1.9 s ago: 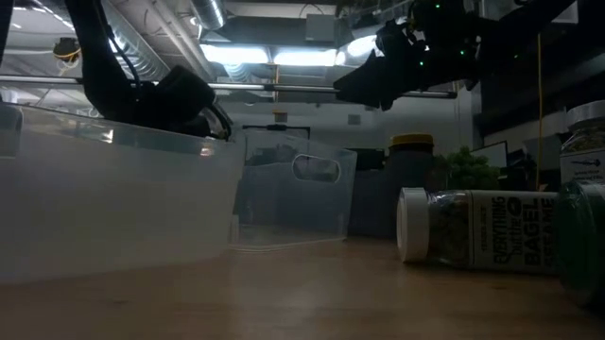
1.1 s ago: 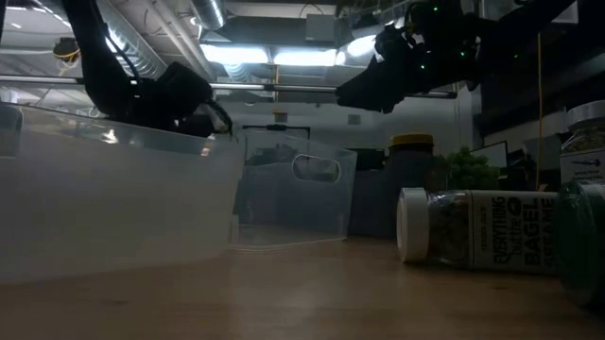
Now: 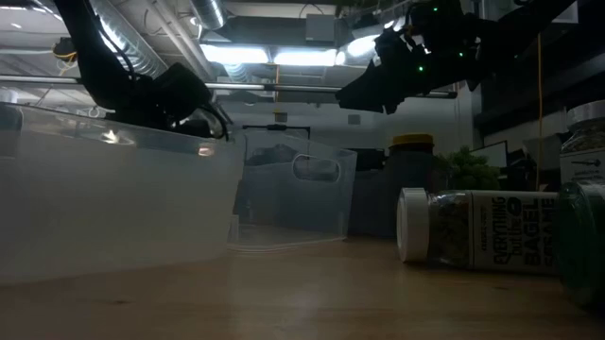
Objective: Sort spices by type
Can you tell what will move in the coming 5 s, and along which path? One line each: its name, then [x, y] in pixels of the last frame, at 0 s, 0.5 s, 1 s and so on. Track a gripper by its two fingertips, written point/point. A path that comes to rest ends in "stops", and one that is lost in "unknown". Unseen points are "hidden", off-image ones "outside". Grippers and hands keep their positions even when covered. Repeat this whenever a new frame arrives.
robot's left gripper: [199, 187]/[216, 190] [209, 182]/[226, 183] [206, 184]/[221, 188] [202, 186]/[217, 189] [197, 193]/[214, 195] [197, 197]/[213, 198] [197, 197]/[213, 198] [201, 186]/[222, 187] [200, 156]/[220, 155] [202, 136]/[221, 131] [214, 130]/[229, 123]
robot's right gripper: [335, 97]/[339, 106] [335, 97]/[339, 106] [335, 97]/[339, 106] [336, 100]/[340, 109] [336, 101]/[340, 110] [337, 106]/[342, 114] [338, 109]/[343, 117] stops

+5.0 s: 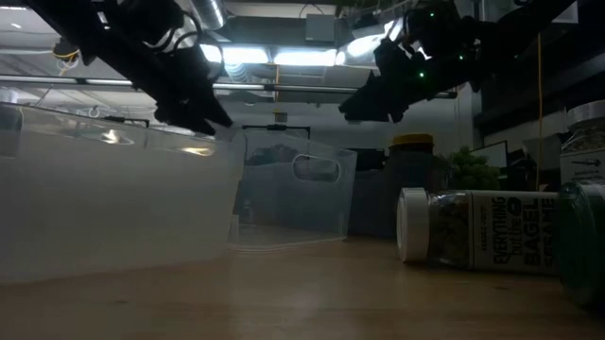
robot's left gripper: [214, 130]/[229, 123] [217, 127]/[231, 119] [217, 127]/[231, 119] [217, 128]/[231, 120] [217, 128]/[230, 120] [217, 128]/[230, 120] [219, 121]/[232, 111] stops
robot's right gripper: [339, 110]/[344, 118] [367, 146]/[382, 150] [376, 172]/[393, 173] [376, 183]/[392, 184] [382, 187]/[398, 187] [377, 185]/[394, 186] [377, 185]/[393, 187] [376, 184]/[392, 185] [377, 185]/[391, 184] [378, 176]/[392, 174] [387, 180]/[399, 177]

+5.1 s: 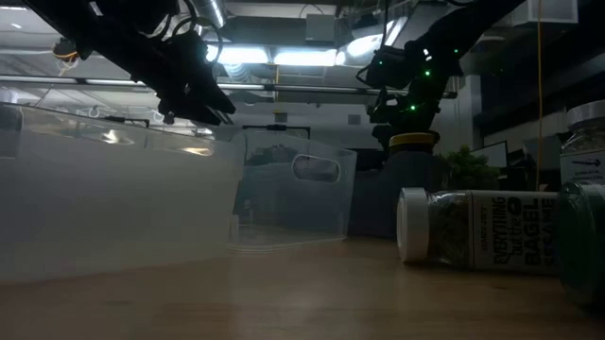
robot's left gripper: [219, 120]/[232, 110] [219, 120]/[232, 110] [219, 120]/[232, 110] [220, 117]/[233, 108] [220, 94]/[230, 83] [245, 103]/[253, 94] [246, 99]/[255, 89] [246, 100]/[254, 91] [207, 91]/[209, 81] [176, 101]/[174, 90] [169, 127]/[168, 116]
robot's right gripper: [387, 180]/[399, 177] [391, 186]/[402, 183] [392, 195]/[403, 191] [390, 189]/[400, 188] [388, 188]/[398, 188] [384, 187]/[394, 186] [382, 185]/[391, 184] [375, 175]/[385, 176] stops

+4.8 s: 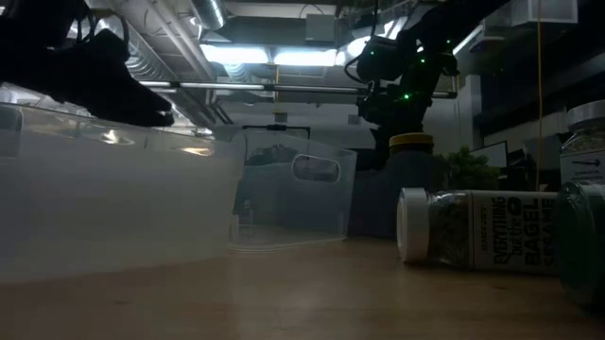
robot's right gripper: [376, 176]/[386, 177] [376, 176]/[386, 176] [376, 176]/[386, 176] [376, 176]/[387, 177] [375, 175]/[386, 178] [374, 172]/[386, 174] [369, 170]/[390, 177] [372, 182]/[392, 188] [371, 198]/[392, 199] [366, 196]/[388, 197] [363, 194]/[385, 196]

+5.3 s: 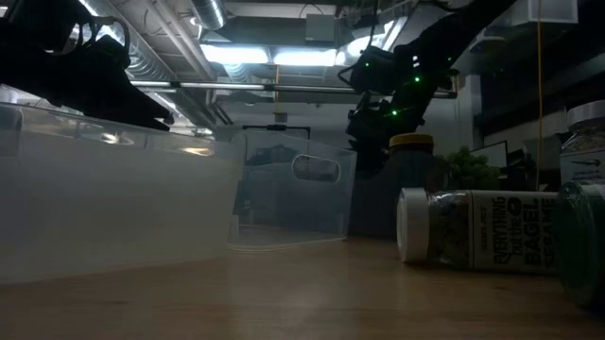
small red spice jar: hidden hidden [370, 181] [346, 134] [293, 90] [241, 106] [213, 139] [211, 151] [211, 152] hidden hidden
robot's left gripper: [168, 128]/[168, 116] [168, 128]/[168, 116] [168, 128]/[168, 116] [168, 128]/[168, 116] [168, 129]/[169, 114] [173, 112]/[173, 96] [174, 105]/[175, 88] [169, 121]/[184, 114] [181, 140]/[194, 136] [184, 159]/[195, 157] [183, 161]/[193, 160]
robot's right gripper: [353, 188]/[376, 192] [355, 189]/[376, 193] [361, 190]/[374, 193] [332, 129]/[345, 135] [283, 60]/[293, 75] [229, 76]/[238, 92] [214, 120]/[226, 132] [213, 127]/[224, 138] [211, 128]/[223, 138] [210, 136]/[223, 145] [209, 137]/[225, 148]

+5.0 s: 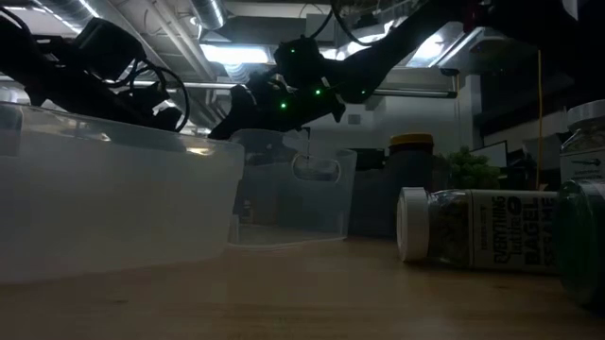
robot's left gripper: [183, 161]/[193, 160] [199, 104]/[204, 99] [145, 81]/[131, 65] [39, 106]/[17, 78] outside outside outside outside outside outside outside
robot's right gripper: [209, 137]/[225, 148] [223, 97]/[237, 110] [263, 75]/[273, 90] [281, 64]/[290, 83] [278, 41]/[284, 70] [284, 16]/[286, 52] [286, 6]/[285, 45] [284, 13]/[286, 49] [284, 14]/[286, 49] [284, 14]/[286, 49] [281, 10]/[283, 46]

